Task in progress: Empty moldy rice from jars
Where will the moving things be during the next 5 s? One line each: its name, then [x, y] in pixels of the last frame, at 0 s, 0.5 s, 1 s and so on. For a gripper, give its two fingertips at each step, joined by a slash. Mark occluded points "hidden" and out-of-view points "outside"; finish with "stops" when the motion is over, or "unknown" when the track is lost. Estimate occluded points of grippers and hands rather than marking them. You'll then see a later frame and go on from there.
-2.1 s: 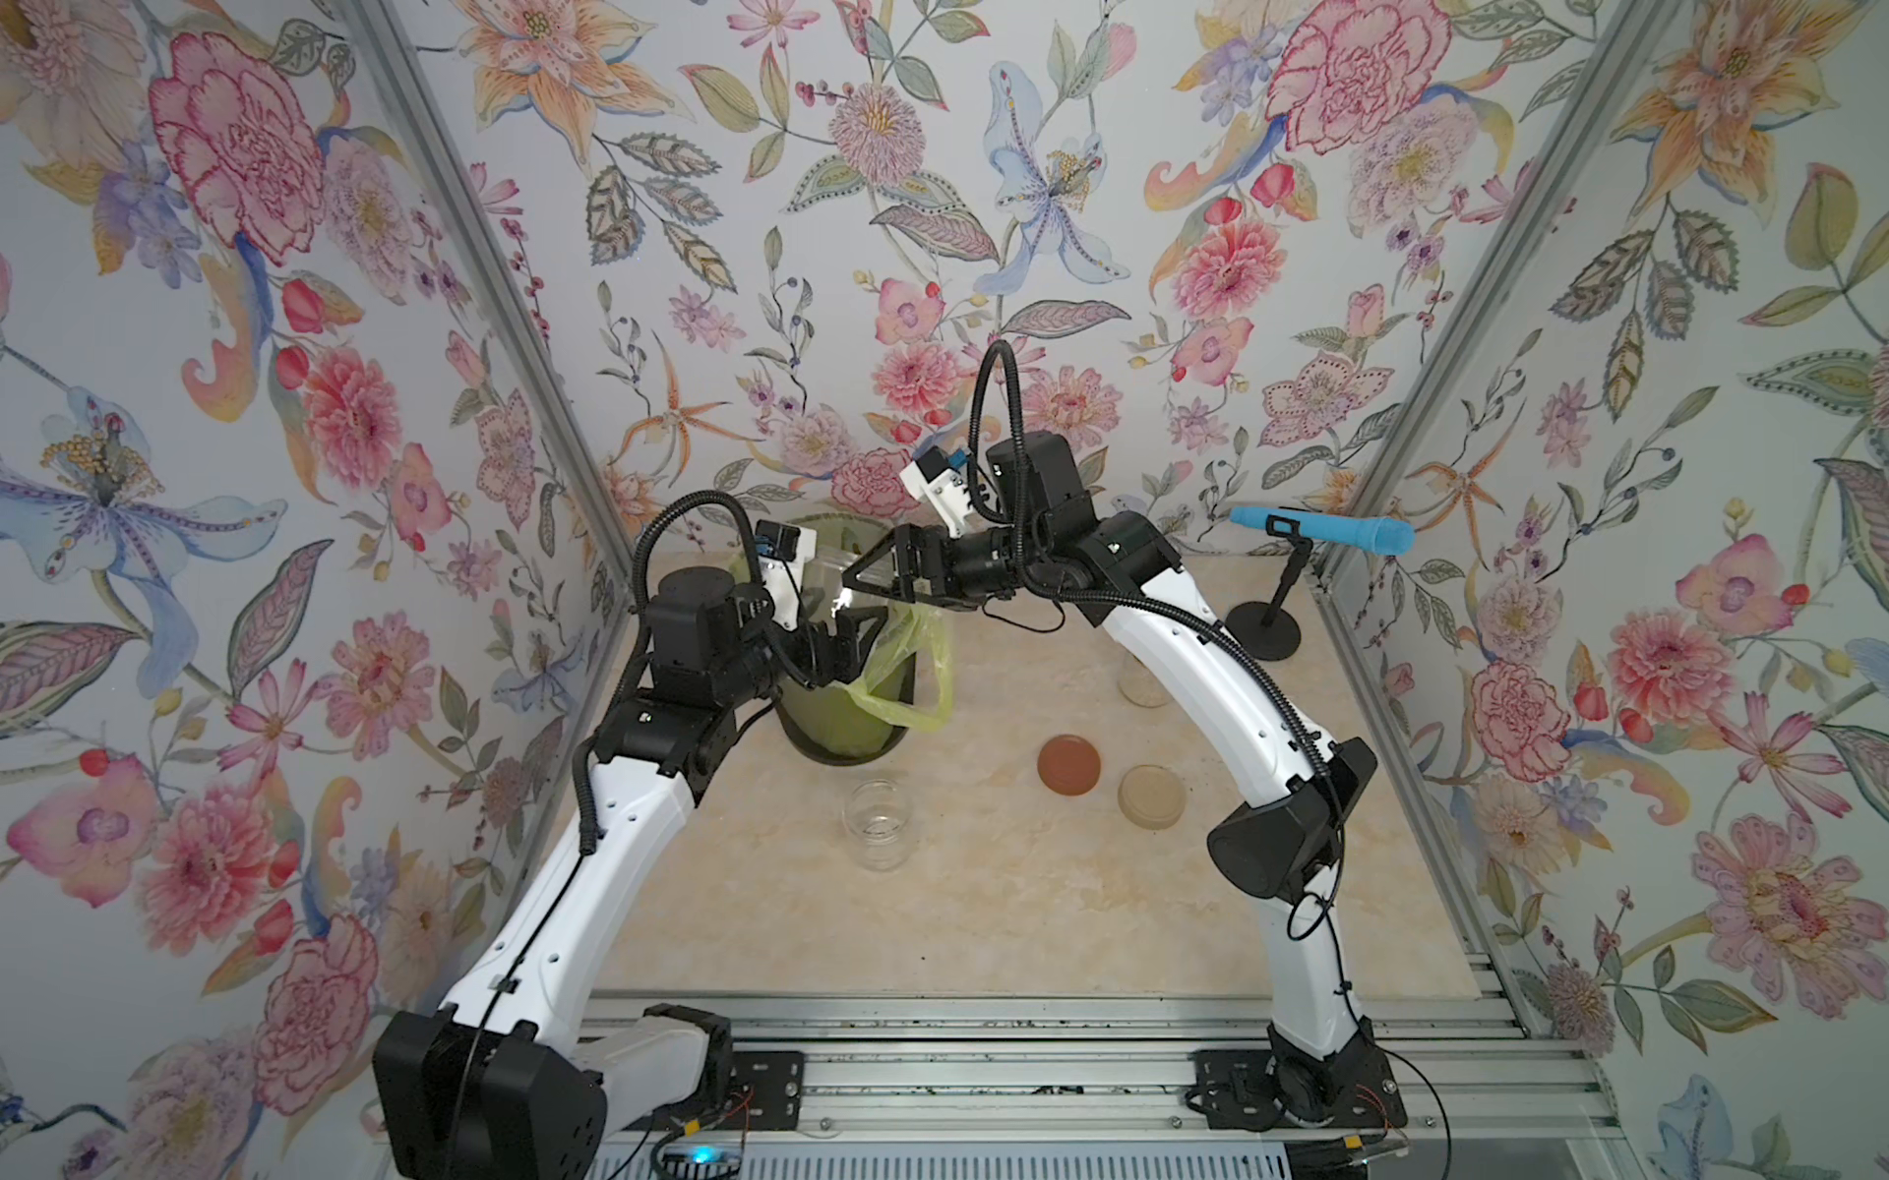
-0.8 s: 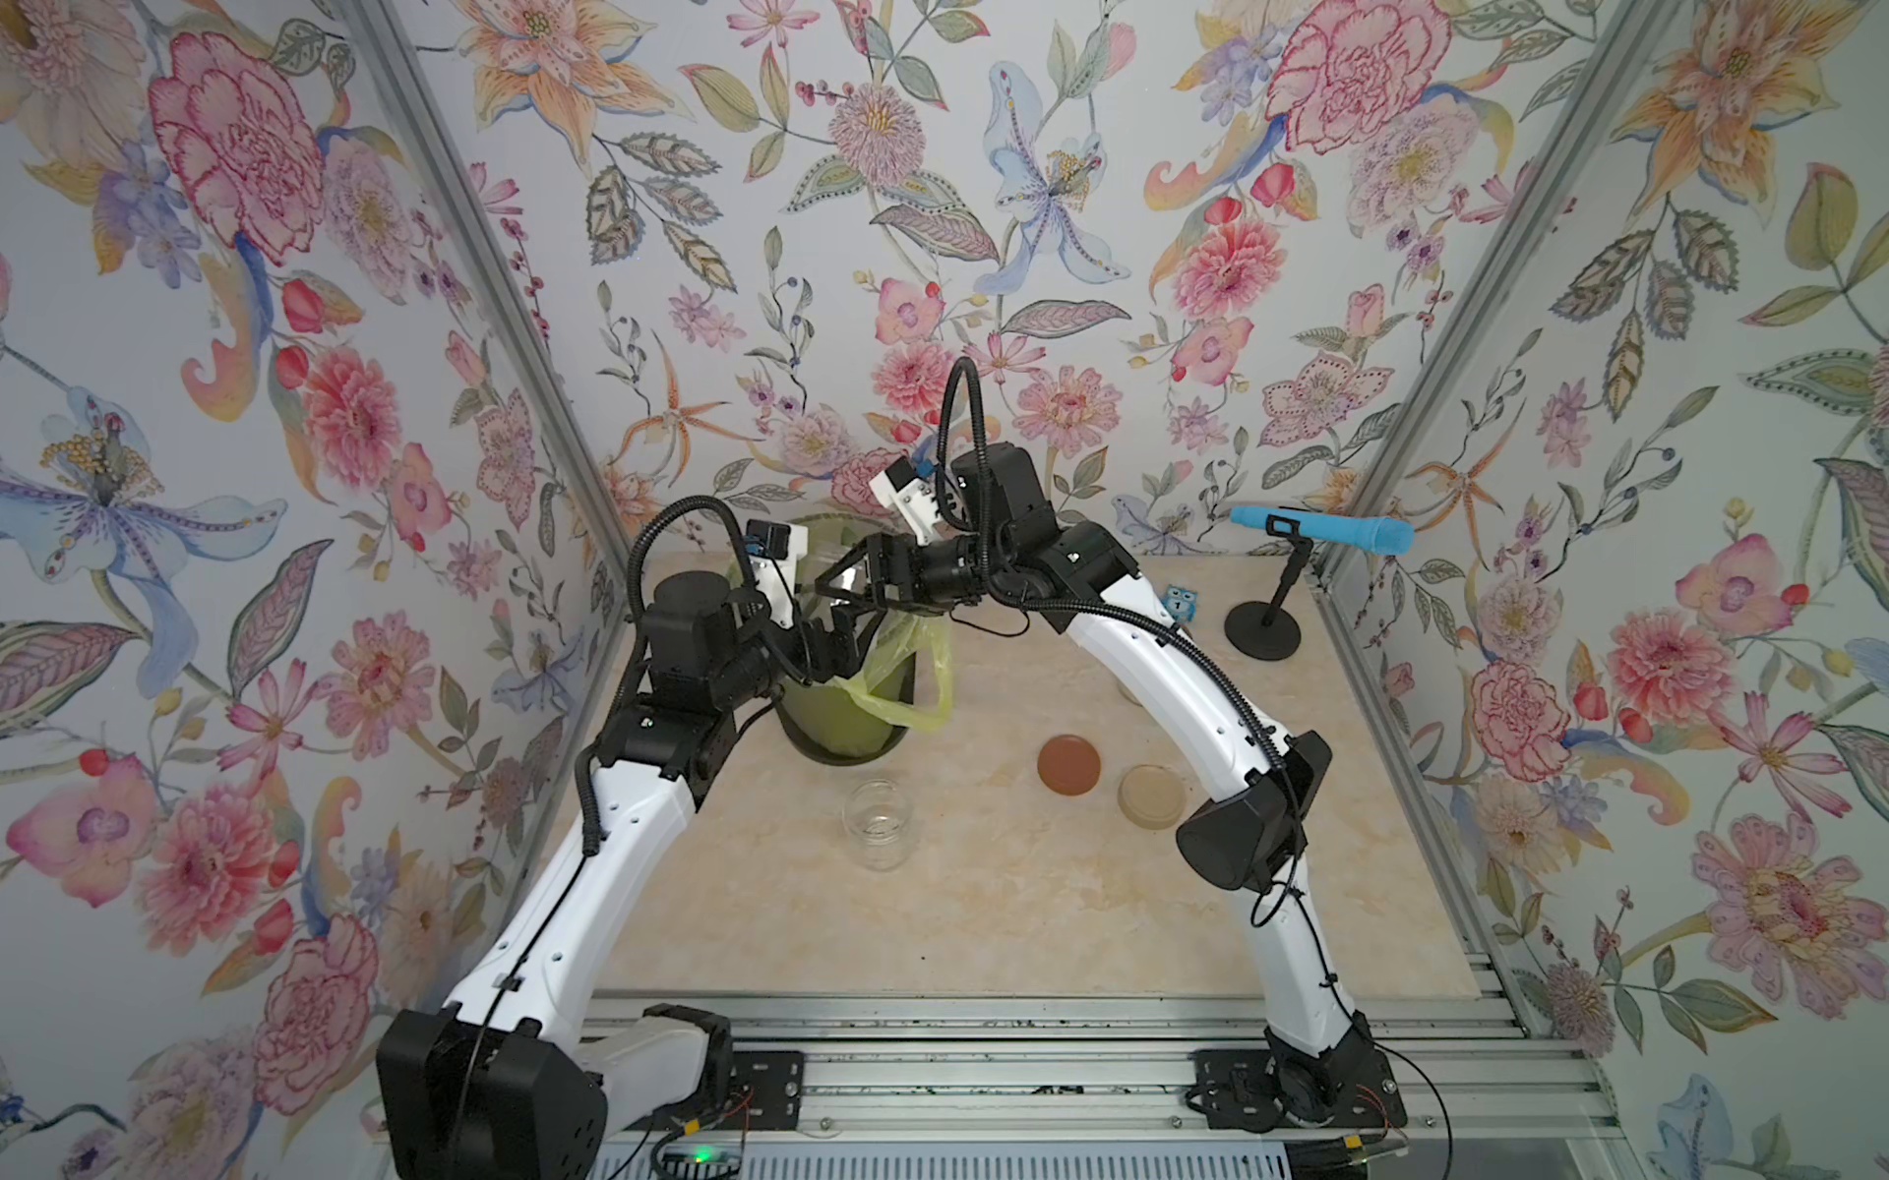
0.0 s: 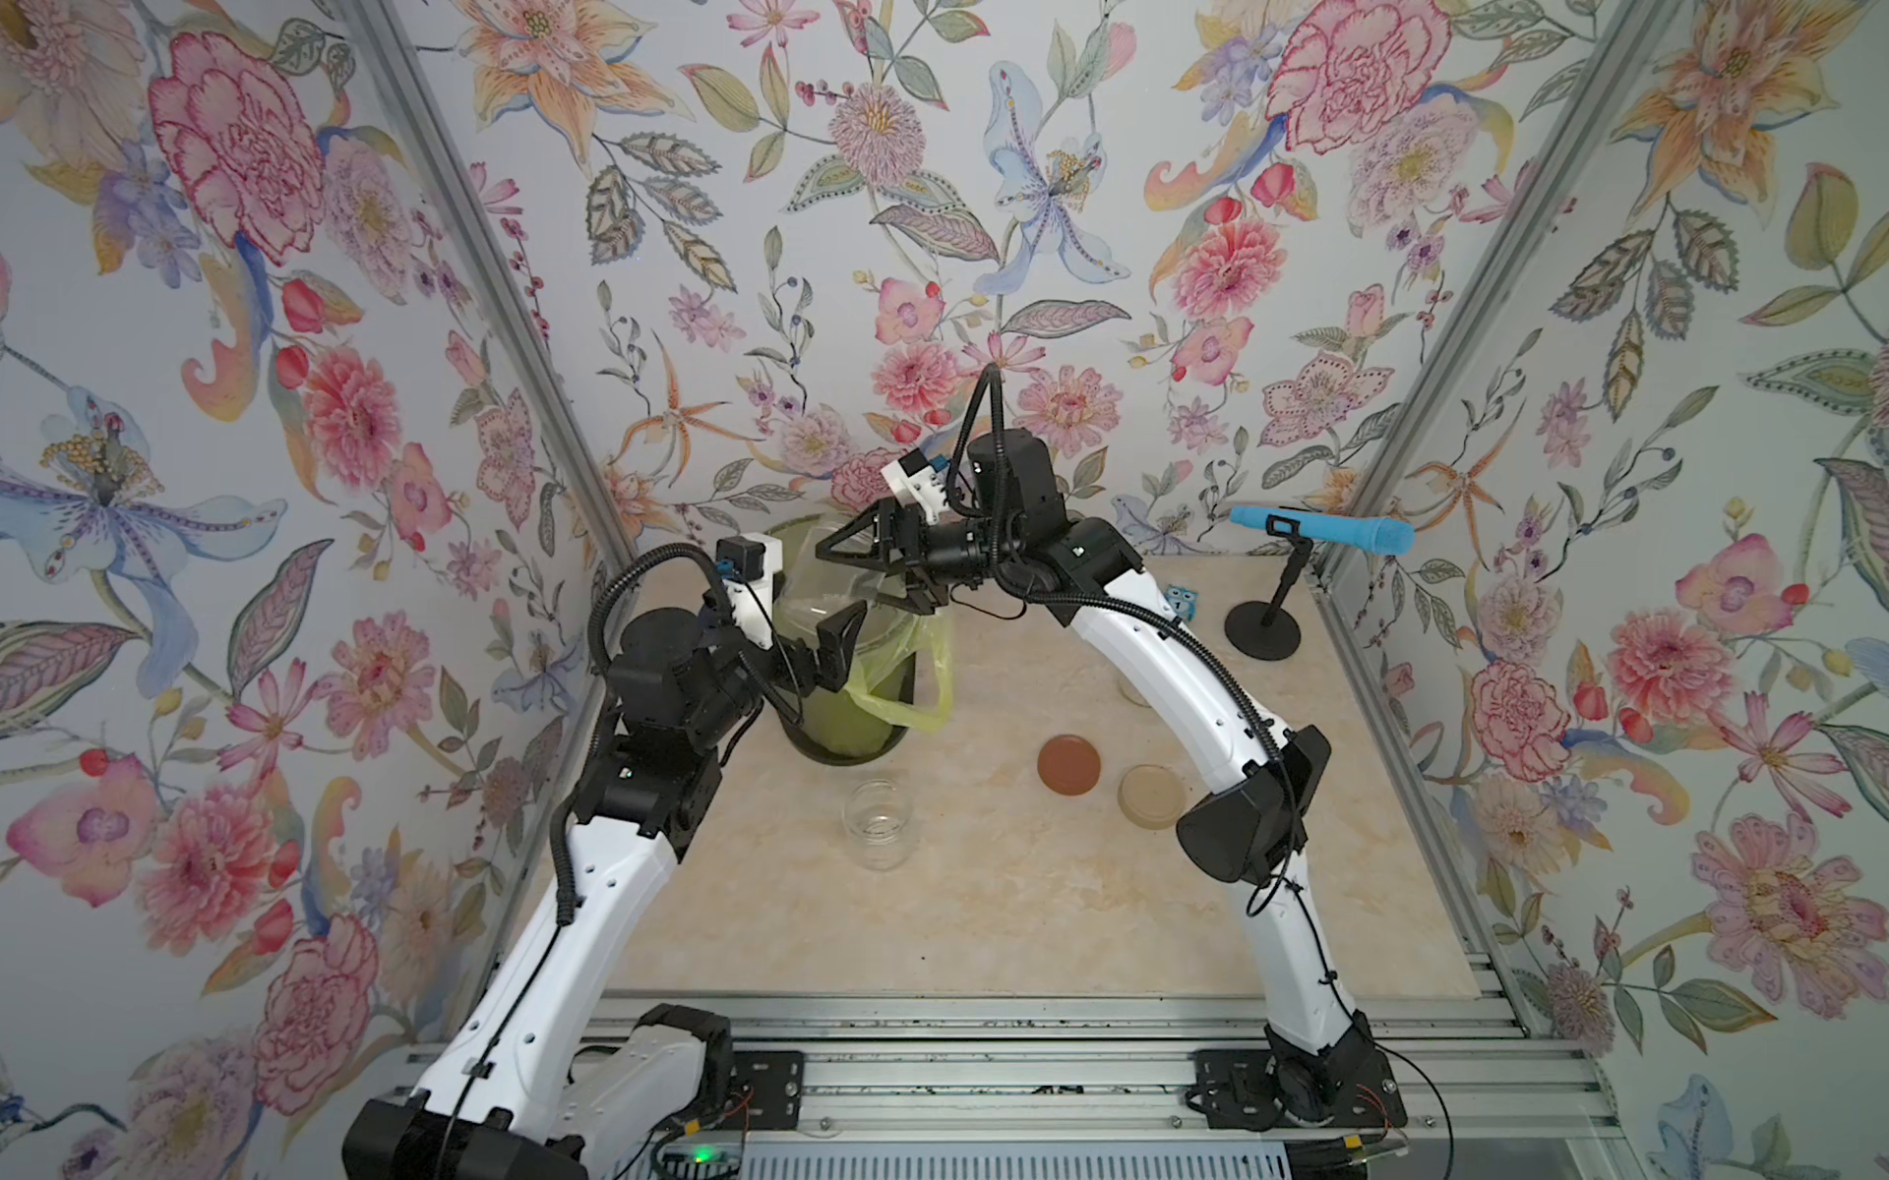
clear lidless glass jar: [821, 593] [822, 574] [827, 565] [829, 563] [827, 563] [826, 563] [823, 561] [809, 557] [803, 553] [807, 558] [809, 570]
robot's left gripper: [786, 579]/[863, 606] [765, 569]/[849, 600] [771, 558]/[854, 589] [773, 552]/[856, 582] [769, 548]/[853, 578] [782, 546]/[853, 573] [781, 543]/[853, 569] stops
robot's right gripper: [819, 551]/[852, 586] [818, 523]/[842, 582] [816, 513]/[835, 585] [812, 514]/[829, 592] [808, 519]/[826, 597] [808, 517]/[826, 596] [809, 509]/[827, 597] [829, 516]/[848, 602] [854, 506]/[877, 585] [877, 519]/[909, 577] [882, 536]/[923, 568]

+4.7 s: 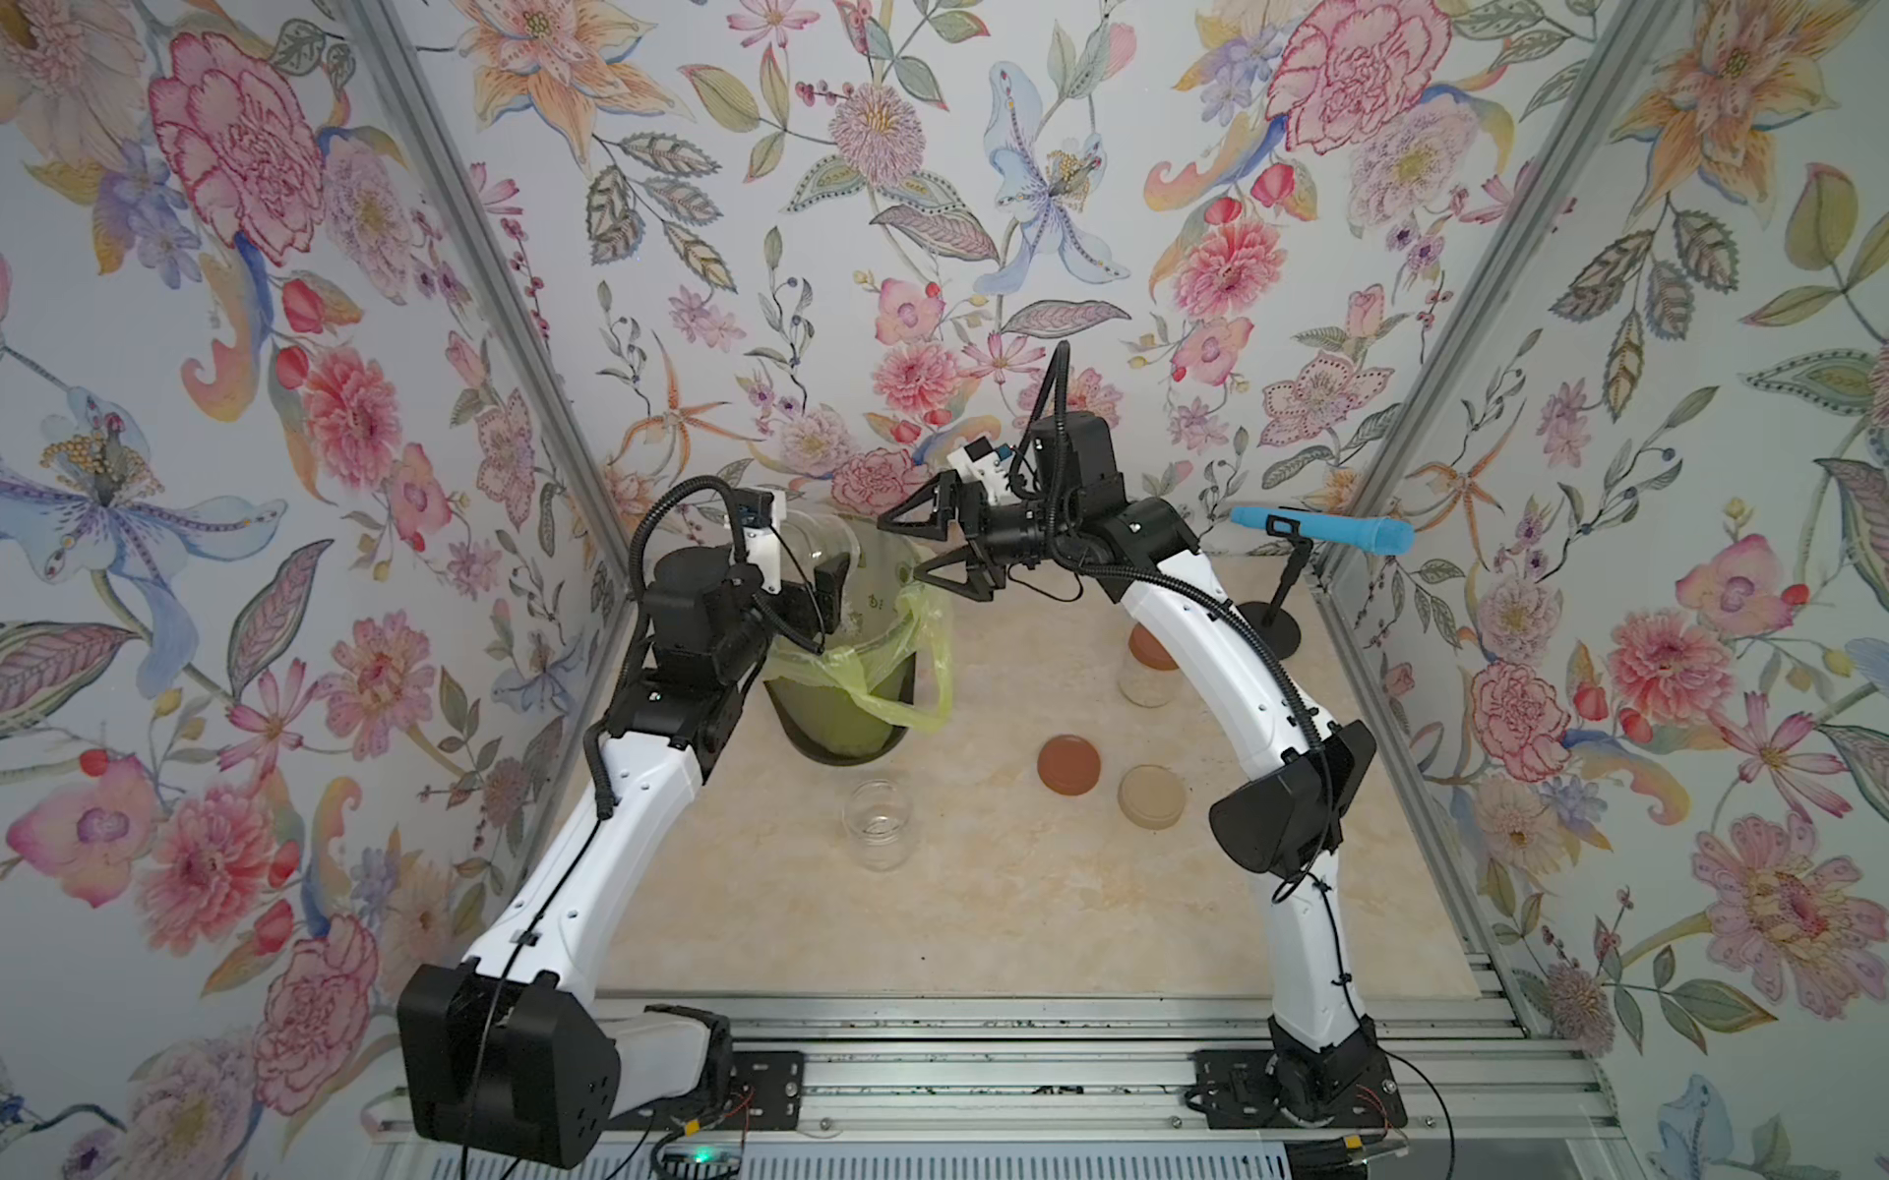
robot's left gripper: [772, 542]/[843, 557] [771, 546]/[842, 558] [768, 552]/[838, 560] [768, 541]/[839, 545] [768, 588]/[837, 583] [779, 569]/[848, 562] [778, 550]/[841, 526] [795, 553]/[821, 499] [783, 530]/[814, 478] [757, 557]/[823, 532] [739, 525]/[824, 523]
robot's right gripper: [879, 524]/[914, 573] [880, 551]/[926, 575] [886, 572]/[941, 576] [896, 587]/[952, 589] [899, 598]/[956, 600] [905, 594]/[962, 598] [904, 593]/[961, 602] [904, 593]/[961, 602] [903, 593]/[960, 602] [906, 592]/[963, 602] [934, 597]/[990, 614]

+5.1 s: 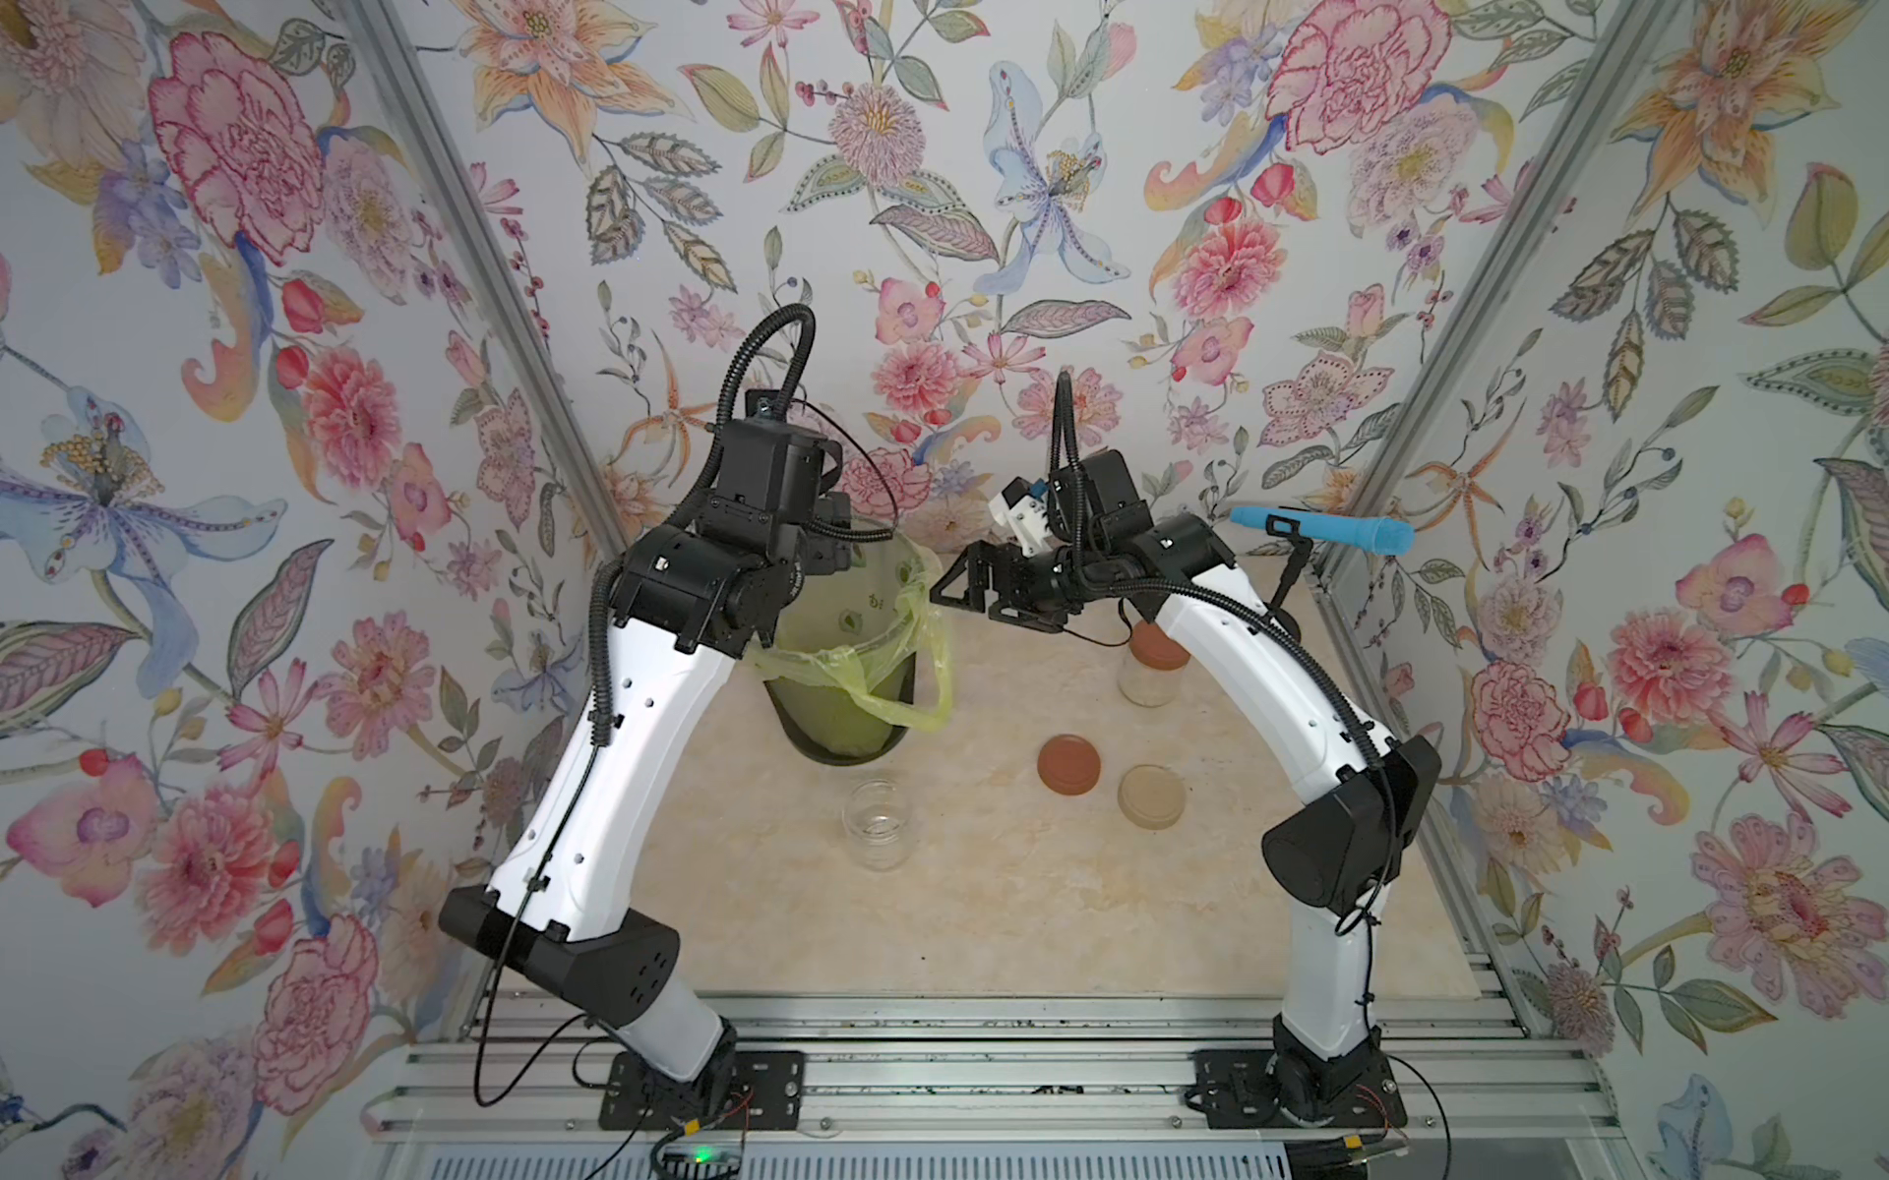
clear lidless glass jar: [823, 560] [825, 573] [812, 580] [814, 560] [807, 553] [806, 549] [822, 551] [843, 554] [861, 557] stops
robot's left gripper: [735, 513]/[823, 513] [759, 499]/[845, 505] [759, 546]/[834, 543] [789, 555]/[856, 559] [779, 552]/[848, 565] [770, 547]/[841, 563] [789, 538]/[859, 561] [812, 536]/[883, 563] [824, 537]/[898, 563] stops
robot's right gripper: [933, 595]/[989, 614] [930, 595]/[986, 614] [925, 550]/[977, 576] [912, 528]/[958, 575] [896, 513]/[935, 578] [869, 496]/[899, 571] [844, 502]/[874, 578] [843, 498]/[871, 574] stops

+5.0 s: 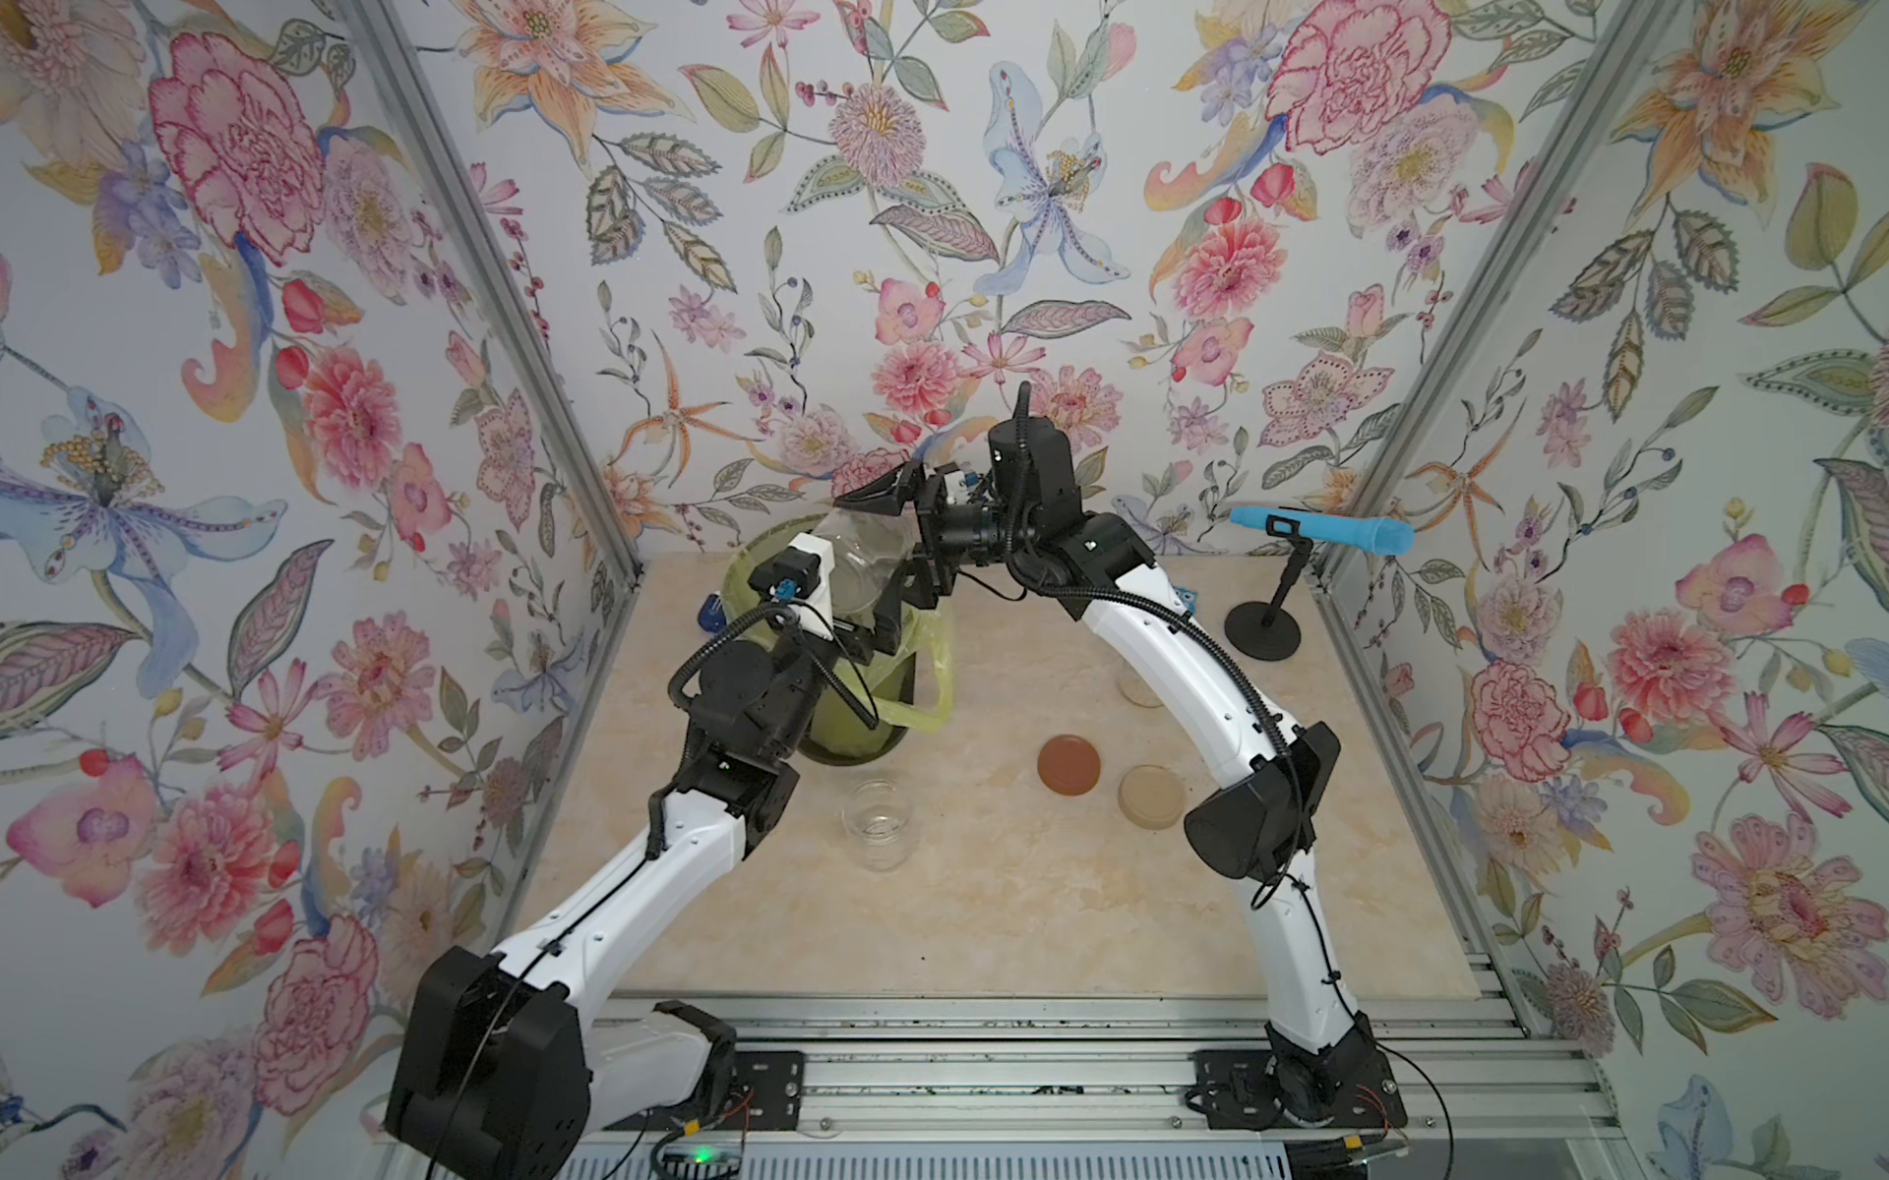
clear lidless glass jar: [868, 558] [874, 558] [893, 556] [924, 560] [980, 611] [980, 717] [983, 768] [986, 786] [974, 807] stops
robot's left gripper: [817, 535]/[904, 563] [795, 533]/[889, 562] [788, 550]/[881, 580] [785, 574]/[877, 605] [793, 612]/[879, 644] [784, 652]/[869, 680] [769, 719]/[852, 739] [763, 746]/[844, 760] stops
robot's right gripper: [836, 504]/[858, 575] [846, 510]/[870, 577] [885, 515]/[910, 574] [918, 510]/[948, 559] [959, 577]/[1002, 607] [952, 680]/[1008, 687] [956, 744]/[1016, 736] [958, 788]/[1018, 763] [932, 816]/[991, 782] stops

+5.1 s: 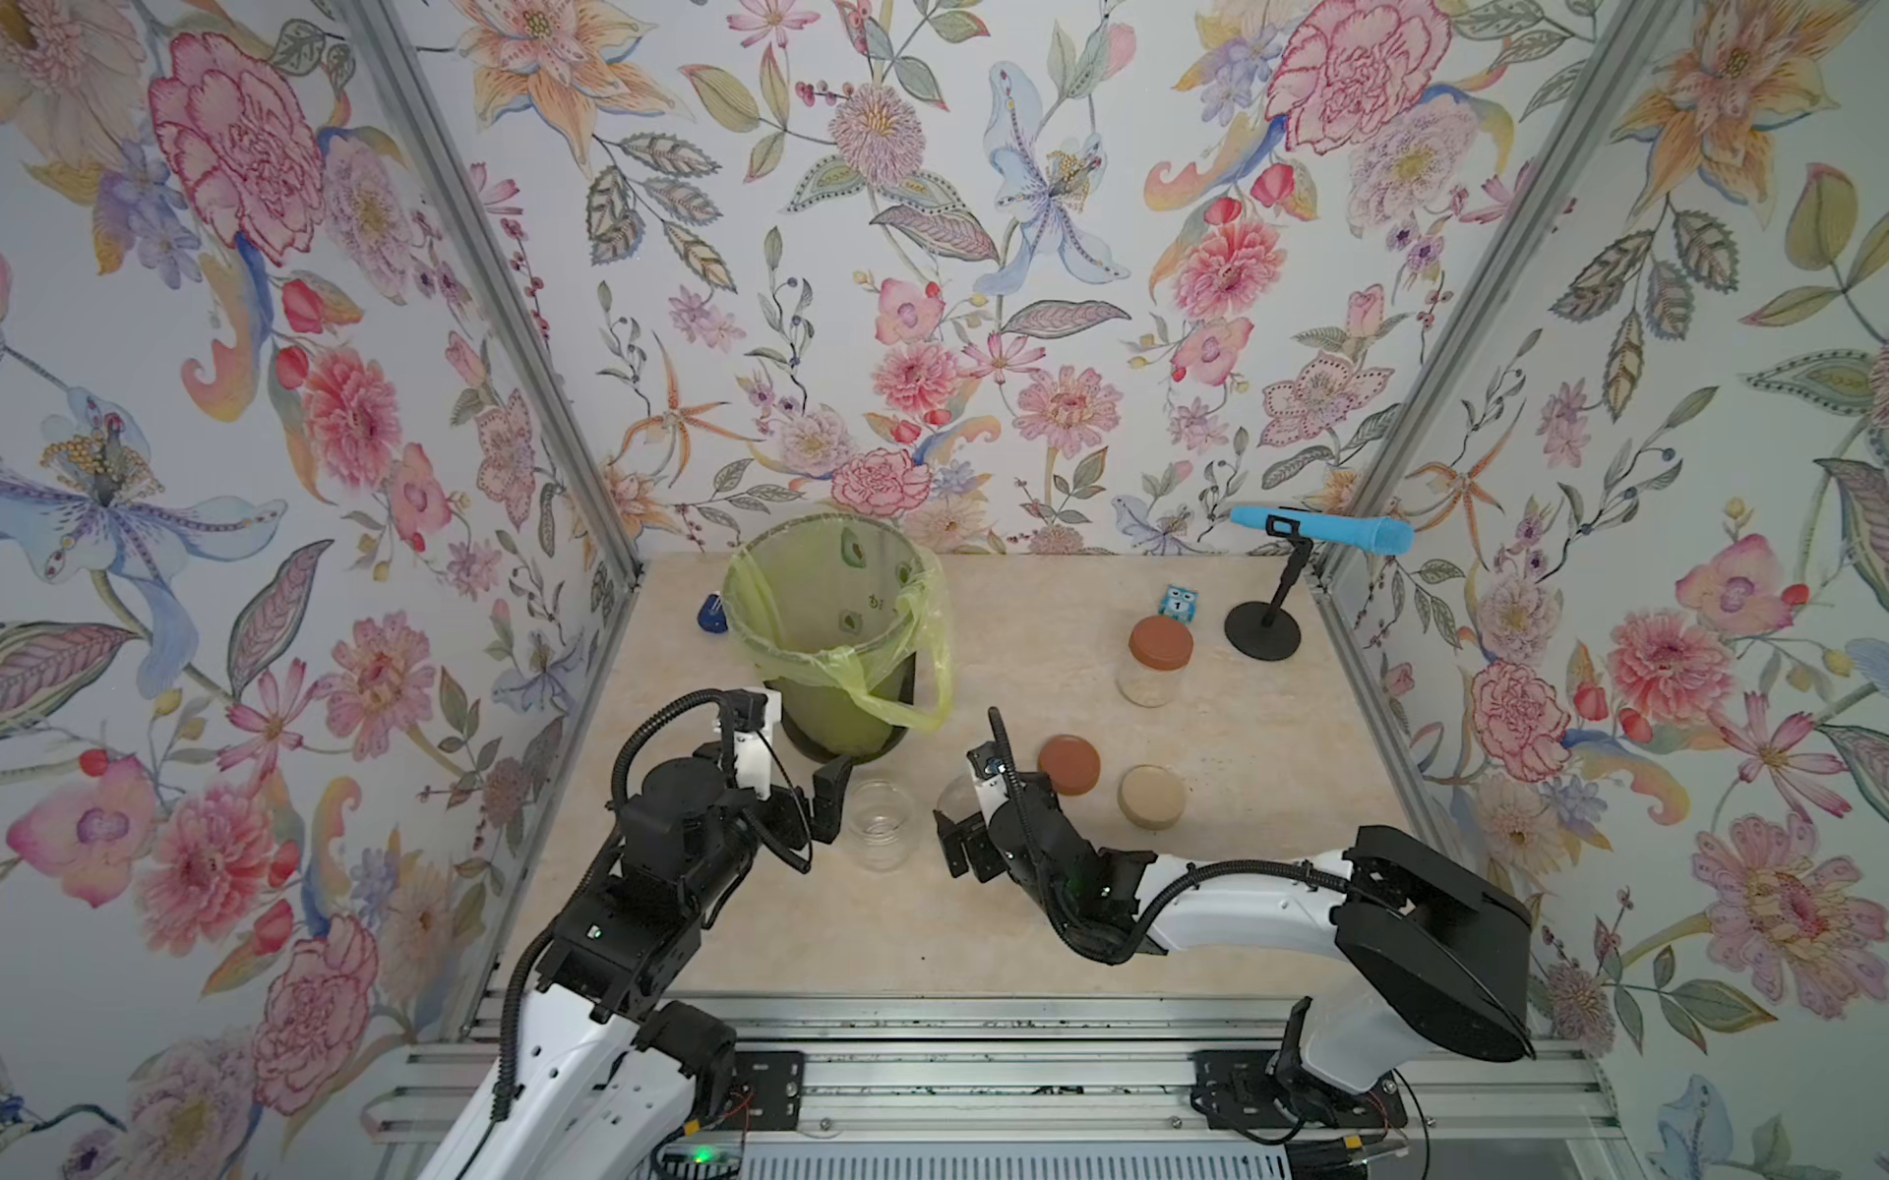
robot's left gripper: [772, 738]/[853, 759] [797, 693]/[876, 723] [825, 632]/[903, 667] [866, 599]/[942, 637] [917, 603]/[988, 644] [974, 606]/[1044, 650] [989, 611]/[1059, 654] [989, 610]/[1058, 654] [984, 632]/[1051, 675] stops
robot's right gripper: [938, 813]/[1006, 777] [959, 770]/[1031, 739] [1026, 696]/[1102, 686] [1074, 641]/[1148, 646] [1103, 613]/[1175, 625] [1112, 611]/[1183, 618] [1126, 620]/[1195, 627] [1124, 631]/[1191, 642] [1123, 641]/[1188, 653] stops

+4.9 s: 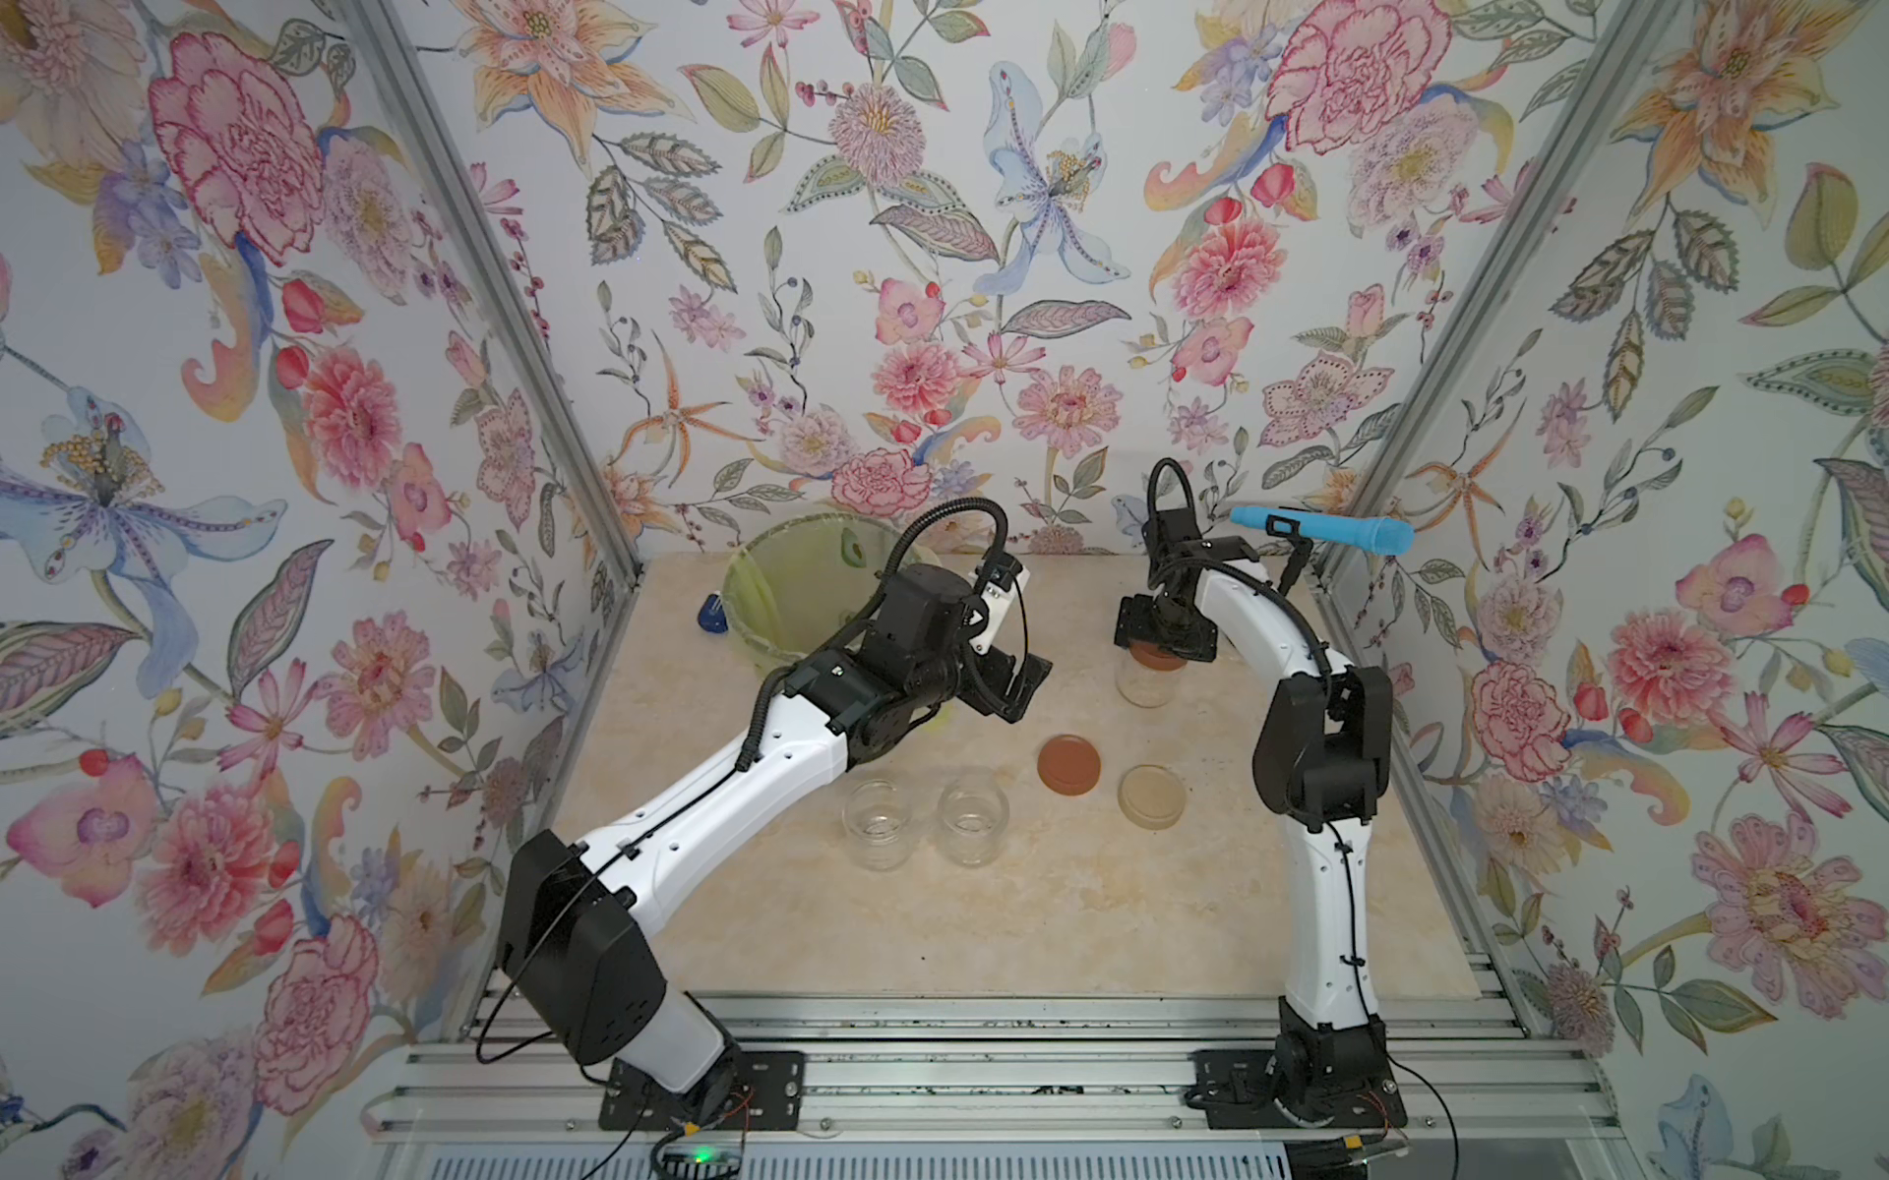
rice jar with red-brown lid: [1154, 661] [1139, 682] [1124, 687] [1090, 682] [1060, 681] [1028, 684] [1006, 691] [989, 699] [986, 699] [974, 693] [943, 667]
robot's left gripper: [980, 626]/[1049, 668] [967, 631]/[1037, 674] [954, 646]/[1023, 692] [947, 643]/[1013, 701] [961, 657]/[1018, 727] [974, 669]/[1026, 743] [960, 669]/[1017, 742] [947, 667]/[1003, 730] [947, 667]/[1000, 725] [937, 663]/[993, 718] [909, 651]/[971, 695]
robot's right gripper: [1125, 645]/[1183, 657] [1113, 661]/[1172, 670] [1100, 664]/[1161, 671] [1061, 662]/[1123, 664] [1027, 654]/[1090, 659] [994, 653]/[1055, 664] [972, 655]/[1026, 671] [950, 668]/[1001, 683] [947, 666]/[997, 680] [938, 659]/[989, 673] [933, 654]/[988, 669]

